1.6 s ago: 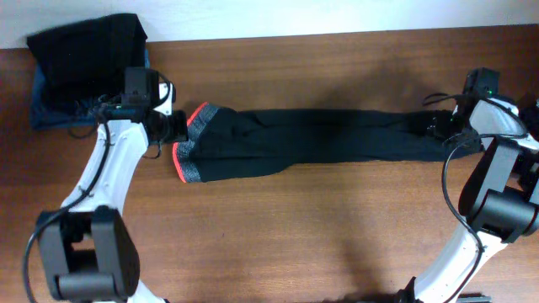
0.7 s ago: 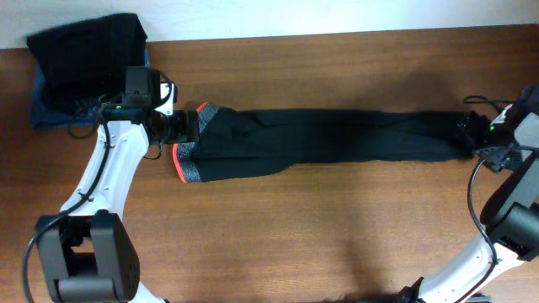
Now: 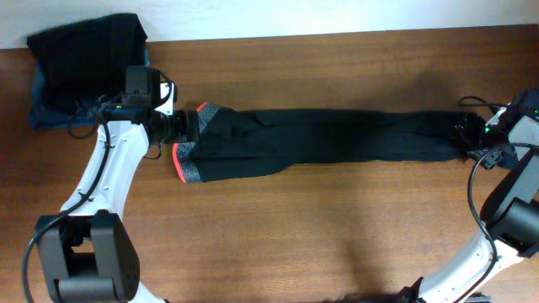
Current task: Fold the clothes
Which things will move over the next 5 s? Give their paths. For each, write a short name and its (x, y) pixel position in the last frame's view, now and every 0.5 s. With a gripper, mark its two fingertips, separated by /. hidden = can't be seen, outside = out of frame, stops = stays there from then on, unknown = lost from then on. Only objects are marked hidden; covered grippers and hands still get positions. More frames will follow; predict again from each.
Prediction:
black leggings with red-trimmed waistband: (308, 140) (305, 140) (301, 140) (296, 140) (288, 140) (283, 140) stops
robot's left gripper: (157, 133)/(196, 129) (157, 133)/(196, 129) (157, 133)/(196, 129) (162, 142)/(199, 138) (163, 145)/(200, 141) stops
robot's right gripper: (450, 133)/(471, 155) (461, 143)/(461, 143) (463, 131)/(463, 131) (434, 114)/(435, 114) (388, 122)/(388, 122) (357, 122)/(357, 122) (331, 126)/(353, 127) (394, 114)/(430, 119) (384, 127)/(416, 130) (373, 126)/(404, 128) (372, 130)/(401, 132)

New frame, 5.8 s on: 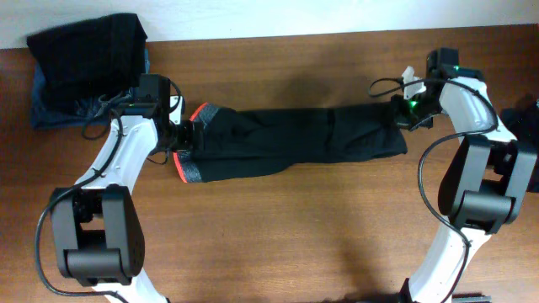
black leggings with red-trimmed waistband: (283, 138) (275, 138) (258, 140) (251, 141) stops
robot's right gripper: (387, 123)/(387, 123) (352, 112)/(352, 112) (301, 116)/(301, 116) (272, 123)/(272, 122) (274, 121)/(274, 121) (284, 115)/(285, 115) (271, 118)/(289, 116) (277, 114)/(294, 114) (268, 124)/(268, 124) (273, 142)/(273, 142) (268, 134)/(268, 134)

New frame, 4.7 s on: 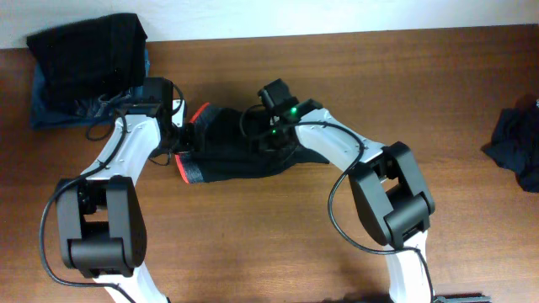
robot's right gripper: (269, 145)/(269, 145) (266, 114)/(266, 114) (260, 117)/(260, 117) (258, 119)/(260, 119) (275, 114)/(279, 113) (264, 154)/(267, 153) (264, 166)/(266, 166) (304, 115)/(328, 114) (324, 123)/(348, 125) (310, 134)/(332, 138) (304, 138)/(325, 143)

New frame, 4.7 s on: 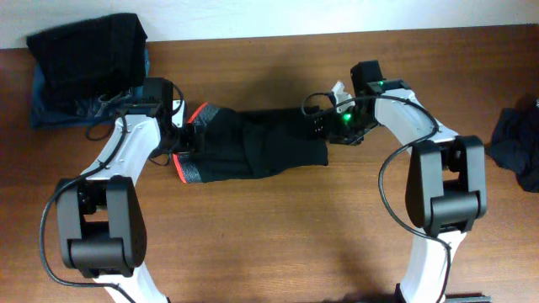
black leggings with red-trimmed waistband: (248, 142) (248, 142) (246, 142) (279, 137) (316, 130) (304, 126) (269, 127) (266, 127) (259, 127) (251, 128) (251, 128)
robot's right gripper: (307, 136)/(329, 140) (301, 138)/(320, 143) (305, 141)/(306, 142) (344, 134)/(345, 134) (377, 121)/(378, 121) (324, 108)/(325, 108) (280, 113)/(280, 113) (275, 117)/(275, 117) (261, 119)/(262, 119) (245, 109)/(255, 108) (233, 109)/(249, 105)

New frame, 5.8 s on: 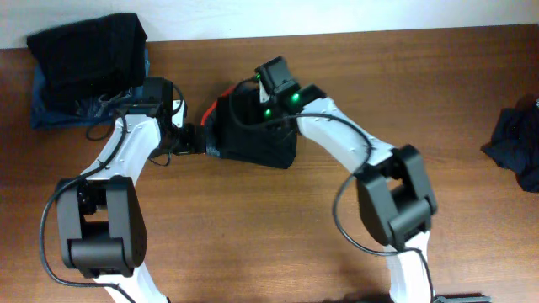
robot's left gripper: (166, 150)/(203, 146) (166, 150)/(203, 146) (166, 150)/(203, 146) (166, 150)/(203, 145) (166, 150)/(203, 145) (166, 150)/(203, 145) (166, 150)/(203, 145) (169, 151)/(206, 147) (229, 120)/(267, 140) (266, 125)/(297, 149) (281, 125)/(307, 151)
robot's right gripper: (255, 116)/(255, 116) (234, 144)/(234, 144) (249, 119)/(249, 119) (242, 100)/(242, 100) (237, 111)/(237, 111) (238, 115)/(239, 115) (283, 77)/(313, 81) (324, 94)/(358, 107) (398, 94)/(428, 118) (404, 98)/(433, 123) (403, 102)/(434, 125)

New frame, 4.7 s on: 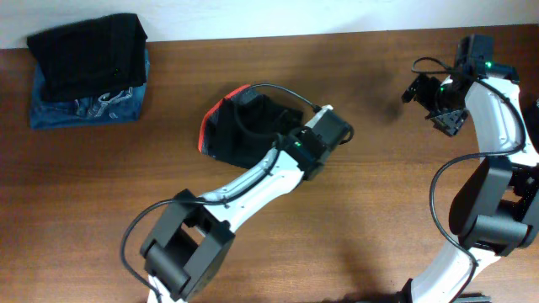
black leggings with red-trimmed waistband: (249, 130) (249, 130) (249, 130) (248, 129) (242, 126) (235, 123) (229, 119) (221, 117) (195, 112) (146, 99) (107, 89)
robot's left gripper: (281, 118)/(310, 144) (280, 126)/(305, 151) (259, 118)/(287, 141) (275, 130)/(300, 155) (265, 119)/(290, 142) (263, 129)/(269, 134) (261, 130)/(262, 131) (244, 110)/(246, 111) (224, 96)/(227, 96) (128, 57)/(131, 55) (25, 62)/(28, 60)
robot's right gripper: (404, 100)/(433, 125) (403, 103)/(434, 126) (403, 104)/(434, 127) (403, 104)/(434, 127) (403, 104)/(434, 127) (399, 114)/(429, 136) stops

